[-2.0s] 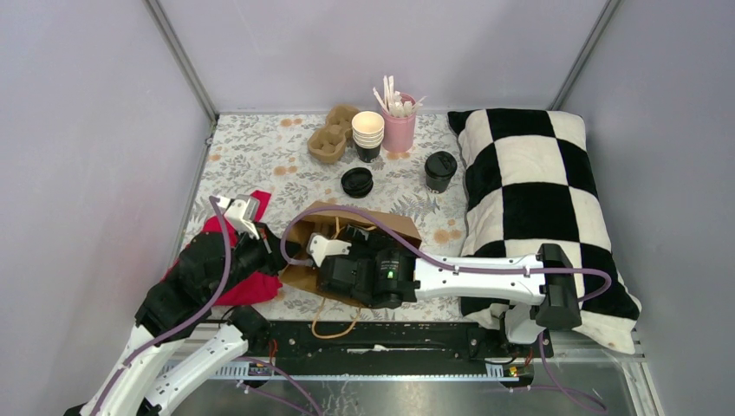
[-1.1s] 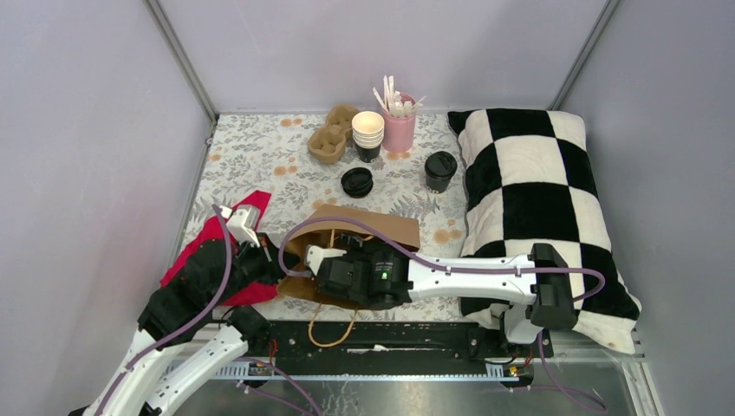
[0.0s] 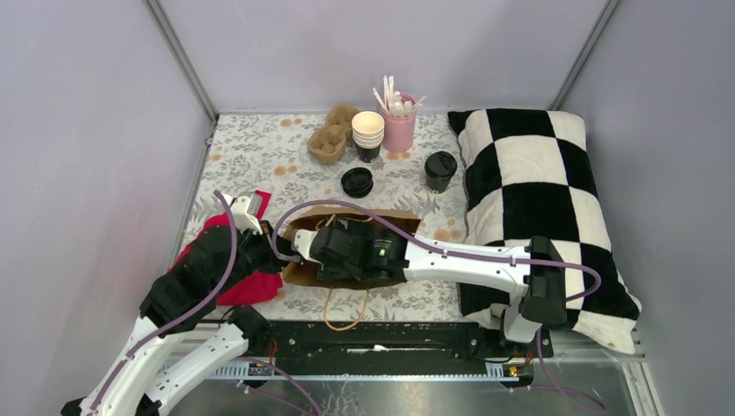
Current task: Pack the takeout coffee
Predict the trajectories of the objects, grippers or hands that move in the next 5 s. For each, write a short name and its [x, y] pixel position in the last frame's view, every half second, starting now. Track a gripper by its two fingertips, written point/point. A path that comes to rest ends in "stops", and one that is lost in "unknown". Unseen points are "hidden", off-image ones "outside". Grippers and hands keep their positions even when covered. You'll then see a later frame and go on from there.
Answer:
robot's left gripper: [300, 245]/[300, 245] [290, 242]/[290, 242] [289, 242]/[289, 242] [290, 242]/[290, 242] [290, 243]/[290, 243] [290, 245]/[290, 245] [290, 247]/[290, 247] [293, 250]/[293, 250] [297, 264]/[297, 264] stops
robot's right gripper: [350, 259]/[355, 227] [364, 266]/[363, 235] [367, 253]/[366, 222] [370, 250]/[368, 220] [367, 247]/[367, 217] [368, 245]/[370, 216] [370, 244]/[372, 214] [366, 247]/[371, 218] [370, 252]/[377, 222] [363, 241]/[372, 212] [361, 241]/[370, 213]

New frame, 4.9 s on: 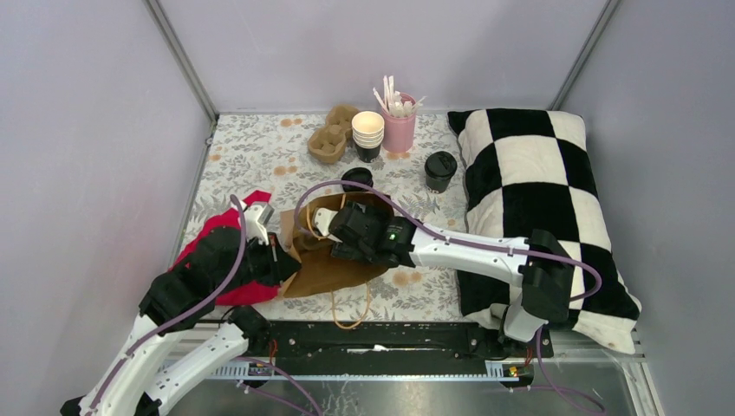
brown paper bag: [336, 246] [336, 244] [345, 248] [344, 250] [342, 251] [342, 252] [339, 249] [344, 249] [344, 248] [331, 245] [317, 244]
brown pulp cup carrier: [332, 234] [332, 236] [341, 243] [342, 245] [340, 244] [340, 244] [338, 243] [341, 249] [341, 255] [332, 263] [322, 264]
robot's left gripper: [301, 264]/[301, 264] [304, 265]/[304, 265] [311, 274]/[311, 274] [312, 274]/[312, 274] [311, 274]/[311, 274] [311, 274]/[311, 274] [310, 274]/[310, 274] [315, 277]/[315, 277] [317, 282]/[317, 282] [299, 272]/[303, 271] [261, 254]/[280, 248]
robot's right gripper: [363, 242]/[372, 213] [359, 242]/[368, 213] [370, 251]/[379, 222] [370, 252]/[379, 223] [370, 251]/[379, 222] [372, 253]/[382, 224] [365, 247]/[376, 219] [370, 253]/[380, 224] [373, 263]/[381, 233] [362, 266]/[369, 237] [356, 265]/[362, 236]

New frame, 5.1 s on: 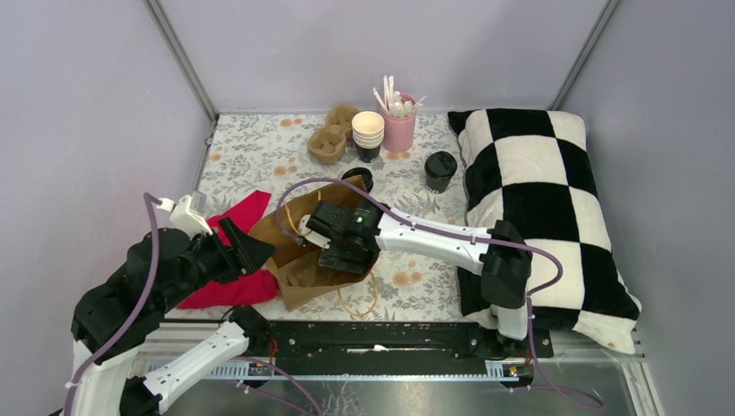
brown paper bag: [316, 244] [309, 242] [299, 238] [299, 238] [307, 238] [325, 242] [333, 244] [338, 244] [341, 240] [343, 237] [346, 235]
brown pulp cup carrier: [320, 263] [315, 260] [308, 259] [306, 259] [311, 260] [326, 260] [336, 260] [343, 259] [347, 255] stops
robot's left gripper: [256, 252]/[275, 246] [249, 251]/[270, 245] [238, 256]/[262, 248] [259, 253]/[266, 250] [266, 254]/[266, 254] [286, 247]/[286, 247] [289, 246]/[289, 246] [287, 245]/[287, 245] [291, 240]/[291, 240] stops
robot's right gripper: [356, 265]/[361, 236] [350, 266]/[356, 238] [340, 263]/[347, 235] [336, 264]/[346, 231] [332, 265]/[346, 232] [338, 269]/[352, 234] [342, 264]/[359, 225] [349, 195]/[379, 154] [409, 125]/[449, 112] [434, 158]/[467, 150] [427, 165]/[457, 158]

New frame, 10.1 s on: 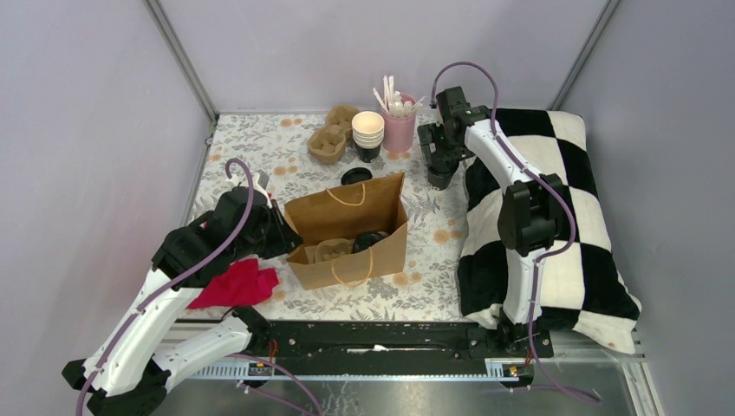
black lidded coffee cup: [442, 169] [442, 169] [442, 169] [442, 169] [445, 167] [447, 163] [436, 144] [361, 162] [348, 196] [336, 230] hidden
robot's right gripper: [430, 165]/[459, 159] [429, 162]/[458, 157] [430, 162]/[458, 157] [430, 163]/[458, 158] [431, 164]/[457, 159] [439, 157]/[466, 153] [442, 137]/[470, 131] [378, 155]/[393, 145] [317, 246]/[334, 221] [330, 245]/[352, 214] [329, 248]/[350, 215]

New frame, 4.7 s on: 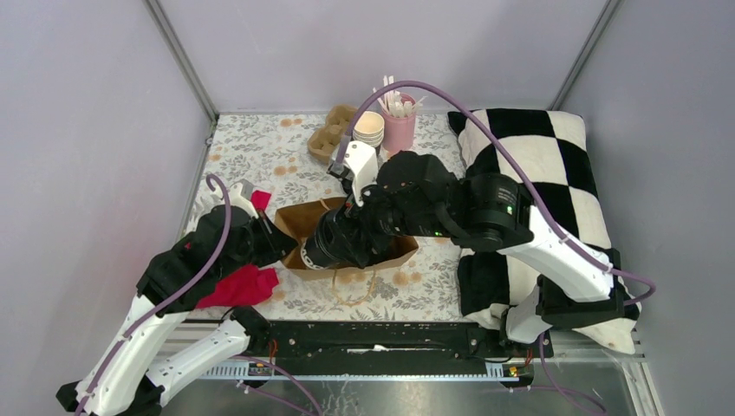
brown paper bag: [346, 238] [342, 231] [343, 242] [345, 249] [349, 251] [352, 254] [353, 254] [352, 250] [351, 246] [353, 246] [358, 251]
robot's left gripper: [296, 241]/[296, 241] [299, 242]/[299, 242] [298, 245]/[298, 245] [300, 253]/[300, 253] [306, 258]/[306, 258] [307, 259]/[307, 259] [309, 263]/[309, 263] [312, 265]/[312, 265] [312, 264]/[312, 264] [315, 261]/[315, 261] [320, 265]/[320, 265]
robot's right gripper: [330, 247]/[352, 215] [334, 252]/[354, 219] [332, 280]/[348, 246] [330, 276]/[346, 243] [328, 265]/[342, 234] [333, 273]/[340, 242] [340, 258]/[350, 229] [340, 254]/[350, 226] [338, 247]/[349, 219] [337, 247]/[347, 220] [340, 259]/[349, 230]

